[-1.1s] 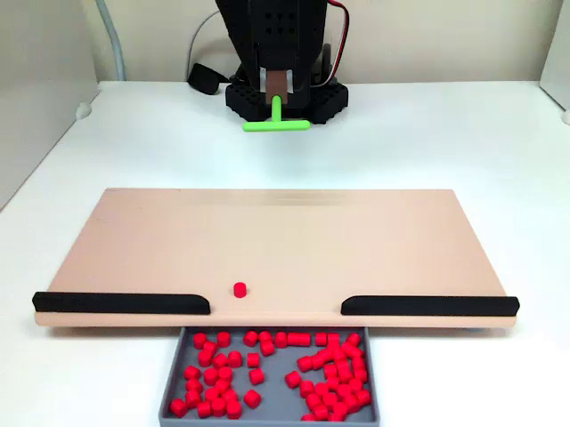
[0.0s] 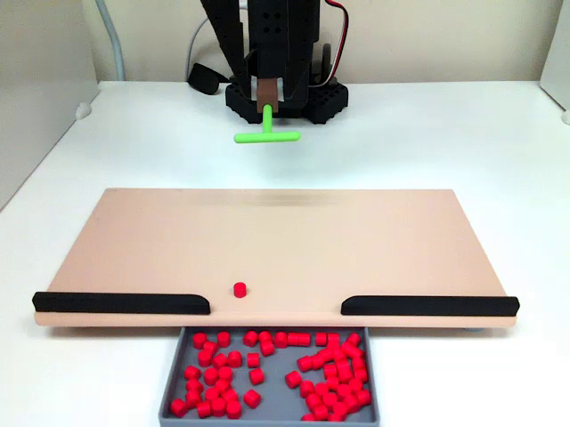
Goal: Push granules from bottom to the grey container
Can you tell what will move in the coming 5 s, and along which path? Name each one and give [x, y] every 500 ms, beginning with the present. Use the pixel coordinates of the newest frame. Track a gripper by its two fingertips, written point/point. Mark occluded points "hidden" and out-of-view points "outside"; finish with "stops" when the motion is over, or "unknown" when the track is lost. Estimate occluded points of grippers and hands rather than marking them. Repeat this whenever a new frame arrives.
green T-shaped pusher with brown handle: [267, 114] [266, 114] [266, 114] [266, 119] [262, 139] [258, 165] [256, 186] [253, 196] [260, 209] [260, 219] [257, 228]
gripper: [254, 94]/[266, 94] [254, 94]/[264, 94] [254, 94]/[264, 94] [255, 97]/[266, 97] [253, 117]/[263, 117] [247, 143]/[258, 143] [245, 165]/[255, 166] [239, 179]/[249, 179] [250, 191]/[261, 191] [250, 199]/[261, 199] [247, 207]/[257, 207]

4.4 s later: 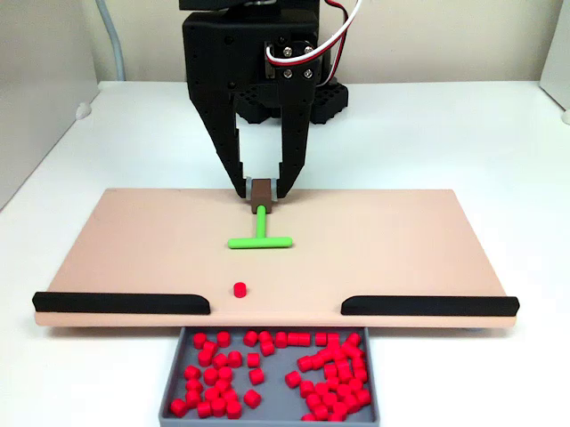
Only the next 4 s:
green T-shaped pusher with brown handle: [261, 217] [258, 226] [255, 236] [251, 248] [251, 267] [250, 286] [271, 270] [286, 121] [287, 79]
red cylindrical granule: [240, 290] [240, 290] [240, 290] [240, 291] [240, 326] [240, 344] stops
gripper: [250, 199]/[260, 199] [248, 204]/[259, 204] [245, 217]/[256, 217] [241, 231]/[252, 232] [237, 251]/[249, 252] [242, 270]/[255, 271] [261, 253]/[274, 253] [272, 107]/[285, 108] [276, 58]/[288, 58]

